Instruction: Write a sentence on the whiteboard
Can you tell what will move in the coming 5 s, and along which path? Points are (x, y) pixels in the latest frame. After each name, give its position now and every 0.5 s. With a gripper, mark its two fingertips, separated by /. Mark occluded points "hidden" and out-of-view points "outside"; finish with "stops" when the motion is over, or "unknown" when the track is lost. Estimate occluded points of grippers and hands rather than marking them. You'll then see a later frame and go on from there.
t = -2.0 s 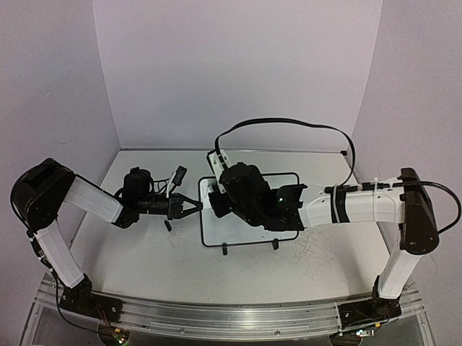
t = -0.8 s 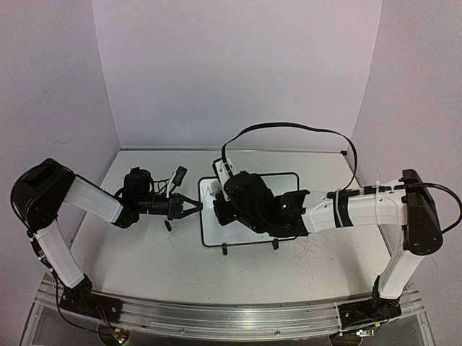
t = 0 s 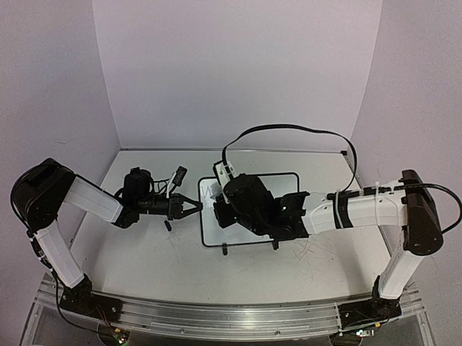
whiteboard marker: (219, 199) (219, 197) (219, 194) (220, 191) (224, 186) (229, 181) (229, 184) (229, 187) (229, 190) stops
robot's right gripper: (219, 198)/(221, 197) (219, 197)/(221, 197) (220, 194)/(223, 193) (221, 189)/(223, 188) (222, 187)/(224, 186) (227, 181)/(230, 180) (227, 183)/(229, 182) (226, 190)/(229, 189) stops

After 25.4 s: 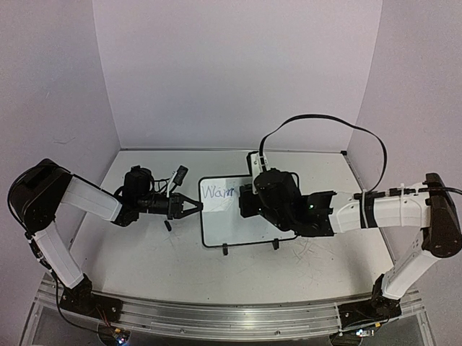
whiteboard marker: (243, 189) (245, 188) (245, 191) (251, 189) (258, 187) (265, 185) (268, 184) (266, 180) (265, 179) (266, 180) (263, 186)
robot's left gripper: (202, 207)/(202, 207) (202, 206)/(203, 207) (202, 207)/(203, 207) (202, 207)/(203, 207) (202, 207)/(204, 208) (192, 201)/(198, 203) (187, 200)/(196, 201) (189, 205)/(197, 205) (194, 204)/(200, 205) (196, 204)/(200, 205) (201, 206)/(203, 207)
robot's right gripper: (243, 188)/(245, 188) (245, 187)/(247, 187) (245, 191)/(247, 191) (247, 195)/(250, 195) (270, 169)/(272, 169) (267, 184)/(269, 184) (266, 182)/(269, 182) (266, 175)/(268, 174) (264, 179)/(267, 178) (266, 180)/(268, 179) (262, 185)/(265, 184)

